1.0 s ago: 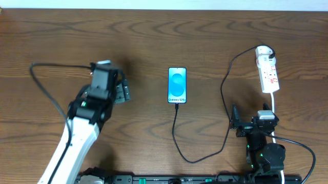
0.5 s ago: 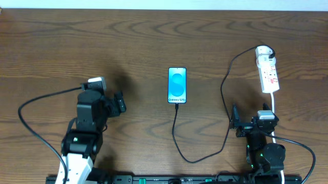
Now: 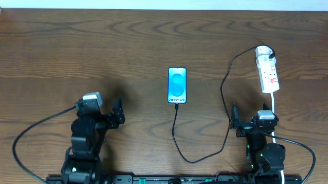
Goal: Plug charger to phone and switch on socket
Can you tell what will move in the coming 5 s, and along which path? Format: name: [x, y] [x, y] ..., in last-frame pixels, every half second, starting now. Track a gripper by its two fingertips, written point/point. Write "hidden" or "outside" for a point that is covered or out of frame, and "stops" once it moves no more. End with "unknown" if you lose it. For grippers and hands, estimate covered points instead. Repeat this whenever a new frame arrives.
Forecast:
robot's left gripper: [96, 100]/[119, 98] [93, 102]/[117, 101] [93, 104]/[117, 103] [90, 102]/[113, 101] [90, 105]/[114, 104] stops

